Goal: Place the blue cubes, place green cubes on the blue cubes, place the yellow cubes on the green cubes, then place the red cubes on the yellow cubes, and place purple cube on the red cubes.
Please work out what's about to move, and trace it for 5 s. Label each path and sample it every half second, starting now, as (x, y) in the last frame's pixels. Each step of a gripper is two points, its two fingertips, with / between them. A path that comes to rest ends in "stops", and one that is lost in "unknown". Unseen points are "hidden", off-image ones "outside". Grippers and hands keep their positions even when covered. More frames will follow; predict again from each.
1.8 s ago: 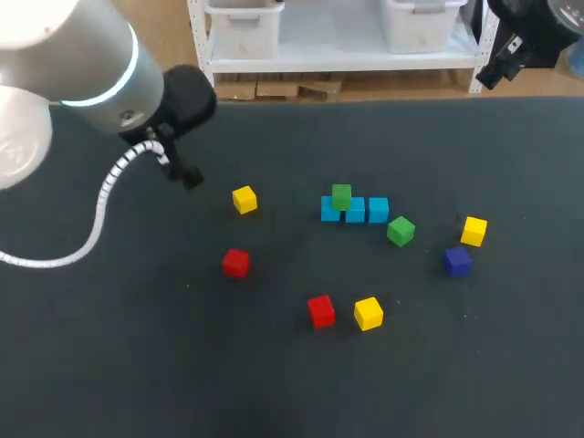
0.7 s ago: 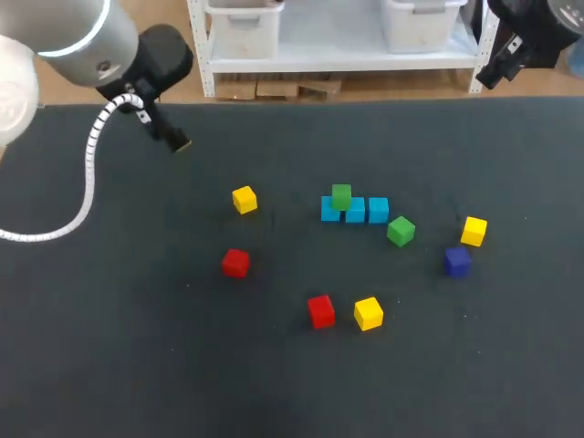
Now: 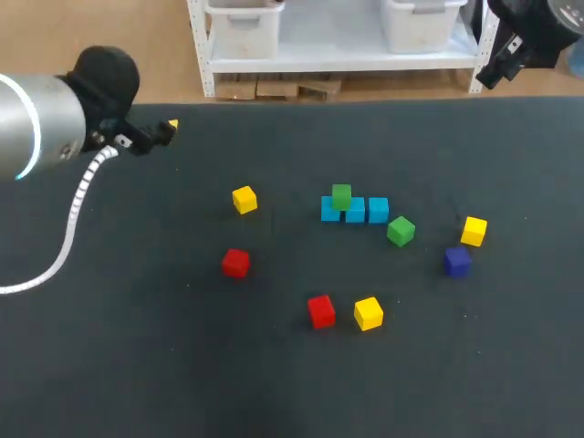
green cube: (401, 232) (401, 232) (401, 232) (401, 232) (401, 232) (401, 232) (401, 232) (401, 232) (403, 232) (410, 217) (420, 192)
robot's right gripper: (485, 80)/(520, 38) (485, 80)/(520, 38) (485, 81)/(520, 39) (459, 124)/(486, 80) (438, 178)/(461, 138) (423, 224)/(450, 189) (406, 237)/(429, 203) (392, 246)/(414, 213) (398, 240)/(408, 223) (406, 230)/(413, 218) (429, 189)/(429, 174)

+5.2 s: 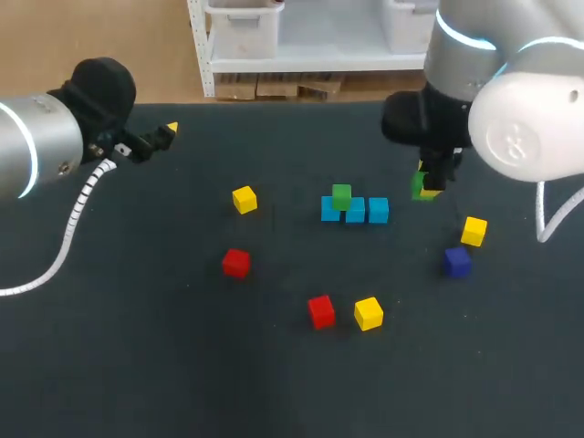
green cube: (423, 186) (420, 187) (411, 188) (389, 183) (375, 192) (373, 194) stops
robot's right gripper: (428, 192)/(426, 177) (424, 194)/(421, 178) (417, 194)/(412, 179) (395, 188)/(389, 175) (380, 196)/(374, 184) (377, 199)/(374, 188) (377, 200)/(374, 188) (375, 200)/(371, 188) (373, 202)/(369, 191) (373, 202)/(369, 190) (376, 211)/(367, 185)

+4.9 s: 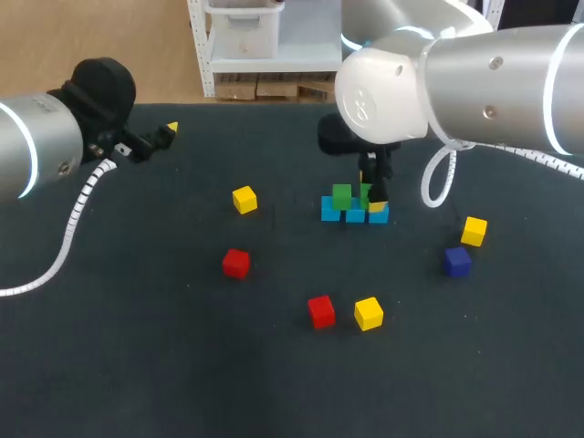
robot's right gripper: (375, 208)/(368, 187) (379, 211)/(369, 177) (375, 202)/(370, 187) (377, 211)/(367, 181) (395, 195)/(390, 159) (435, 189)/(434, 151) (463, 207)/(460, 166) (468, 211)/(466, 170) (469, 212)/(466, 170) (458, 200)/(461, 158) (451, 201)/(455, 158)

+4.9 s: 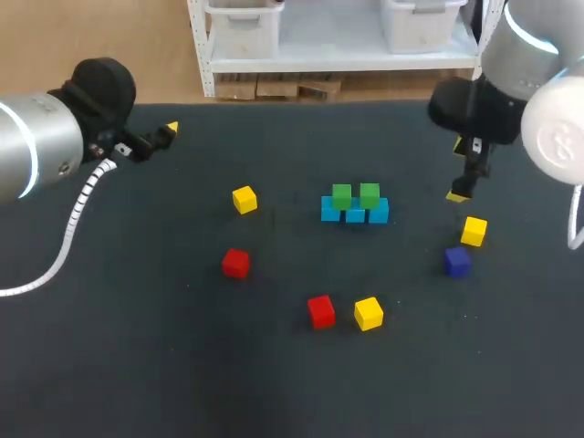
yellow cube: (369, 314) (369, 314) (369, 314) (369, 314) (369, 314) (369, 314) (367, 310) (374, 292) (387, 259) (387, 223) (374, 200)
robot's right gripper: (455, 196)/(462, 154) (436, 224)/(437, 179) (422, 280)/(406, 230) (396, 310)/(373, 261) (388, 319)/(365, 274) (383, 323)/(360, 281) (373, 316)/(364, 300) (376, 302)/(369, 287) (394, 264)/(390, 250) (394, 230)/(392, 215) (379, 209)/(377, 194)

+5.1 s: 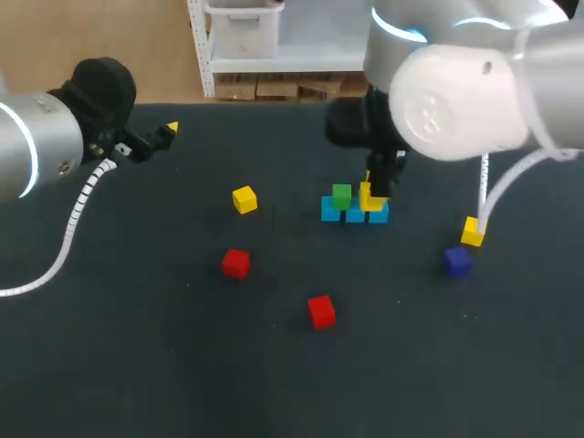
yellow cube: (371, 196) (363, 183) (360, 179) (357, 178) stops
robot's right gripper: (376, 204)/(374, 189) (366, 189)/(365, 176) (362, 182)/(362, 170) (359, 183)/(358, 171) (360, 184)/(359, 172) (360, 194)/(358, 164) (359, 193)/(356, 160) (358, 186)/(356, 168) (358, 184)/(357, 171) (358, 186)/(356, 174) (359, 191)/(357, 170)

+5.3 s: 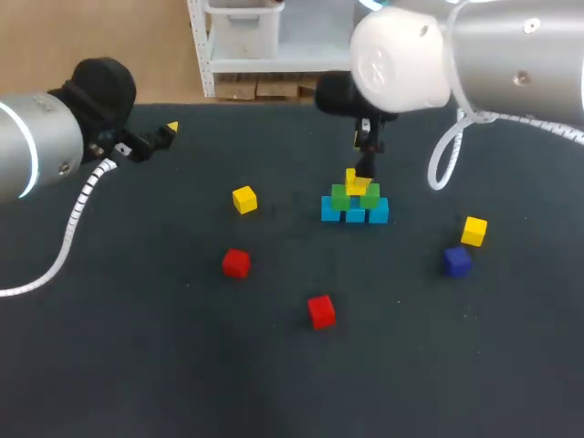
yellow cube: (474, 232) (474, 232) (474, 232) (474, 232) (474, 232) (474, 232) (472, 217) (455, 193) (419, 178) (394, 178) (381, 179)
robot's right gripper: (361, 185)/(360, 150) (403, 176)/(409, 139) (445, 203)/(453, 166) (476, 222)/(485, 184) (481, 242)/(484, 204) (476, 250)/(480, 214) (477, 231)/(478, 219) (465, 189)/(466, 175) (419, 186)/(417, 170) (397, 181)/(395, 166) (385, 184)/(383, 169)

